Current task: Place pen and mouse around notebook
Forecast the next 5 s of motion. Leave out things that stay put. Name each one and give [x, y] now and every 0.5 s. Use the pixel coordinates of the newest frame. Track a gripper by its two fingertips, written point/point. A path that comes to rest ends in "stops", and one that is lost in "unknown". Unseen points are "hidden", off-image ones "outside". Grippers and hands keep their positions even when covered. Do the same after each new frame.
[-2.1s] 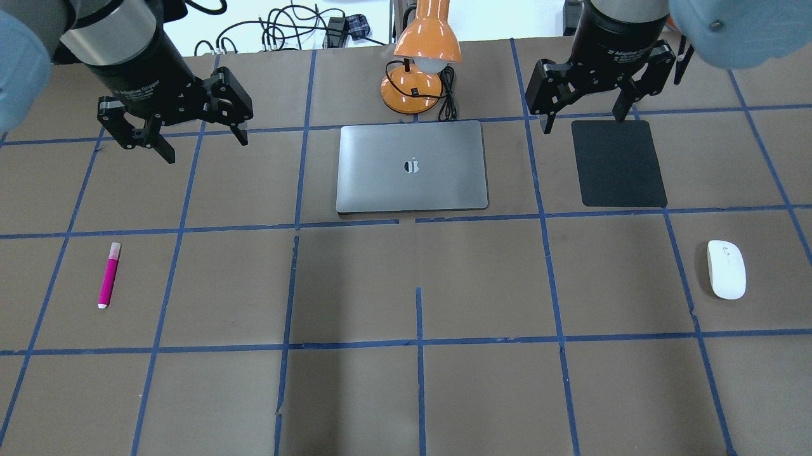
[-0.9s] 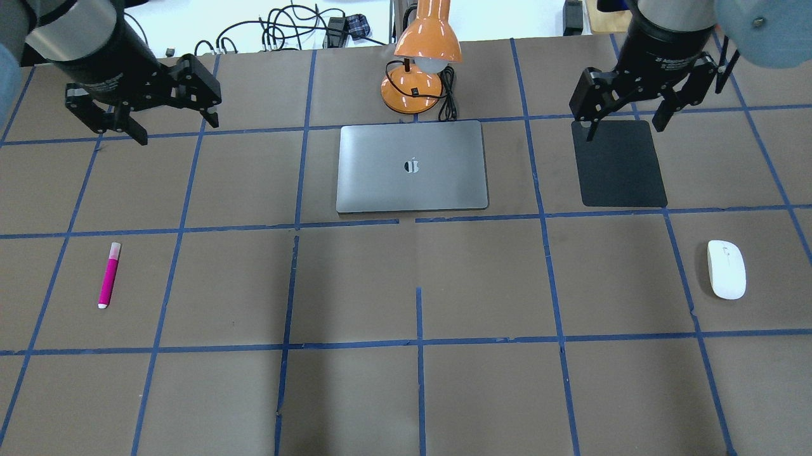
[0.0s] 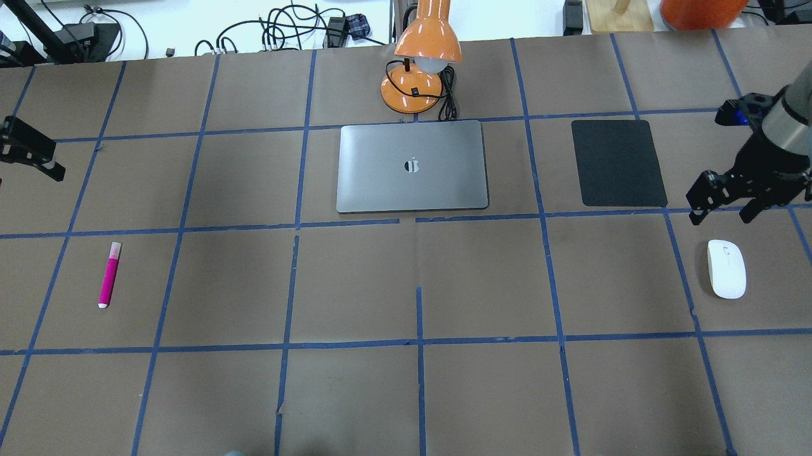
pink pen: [109, 275] [109, 275] [109, 275] [109, 275] [109, 274] [108, 273] [108, 267] [145, 249] [228, 232] [311, 236] [373, 255]
white computer mouse: [726, 269] [726, 269] [726, 269] [726, 269] [728, 266] [731, 262] [701, 215] [653, 173] [623, 164] [617, 166] [617, 166]
robot's left gripper: [11, 207]/[66, 199] [57, 262]/[103, 255] [84, 281]/[126, 276] [92, 283]/[129, 278] [102, 283]/[125, 280] [106, 281]/[117, 279] [101, 274]/[109, 273] [136, 255]/[145, 253] [225, 235]/[232, 230] [341, 243]/[344, 235] [399, 269]/[400, 261]
robot's right gripper: [703, 235]/[748, 233] [699, 259]/[745, 256] [700, 263]/[748, 260] [704, 273]/[753, 269] [702, 274]/[750, 270] [713, 275]/[747, 273] [698, 224]/[732, 221] [625, 170]/[656, 167] [609, 168]/[638, 165] [611, 141]/[658, 135] [655, 119]/[718, 111]

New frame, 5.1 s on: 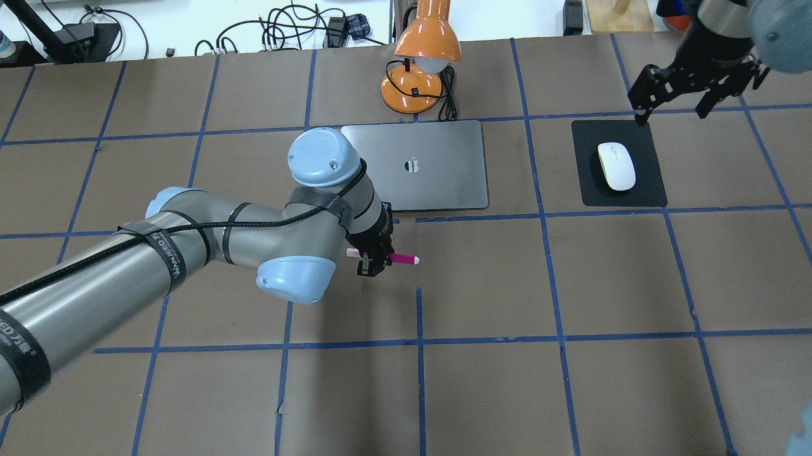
pink pen: [382, 257] [400, 271] [415, 282] stops
robot's left gripper: [404, 272]/[405, 264] [420, 284]/[421, 276] [415, 289]/[419, 262] [382, 284]/[408, 242] [296, 251]/[350, 228] [209, 188]/[272, 176] [184, 166]/[248, 159] [180, 163]/[244, 155] [179, 161]/[243, 153] stops
robot's right gripper: [657, 118]/[721, 111] [580, 116]/[646, 103] [563, 100]/[627, 87] [559, 112]/[623, 103] stops

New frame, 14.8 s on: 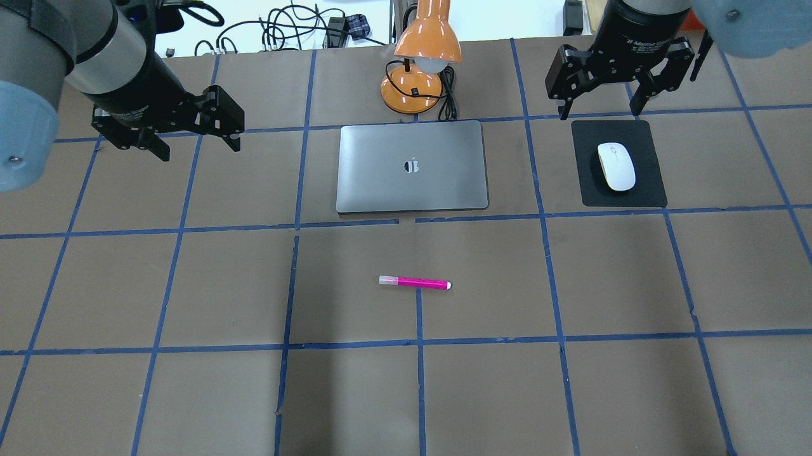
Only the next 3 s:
robot's left gripper: [171, 155]/[235, 146] [190, 175]/[249, 147] [287, 220]/[323, 176] [378, 286]/[393, 242] [396, 281]/[410, 237] [336, 225]/[374, 186] [232, 161]/[292, 144]

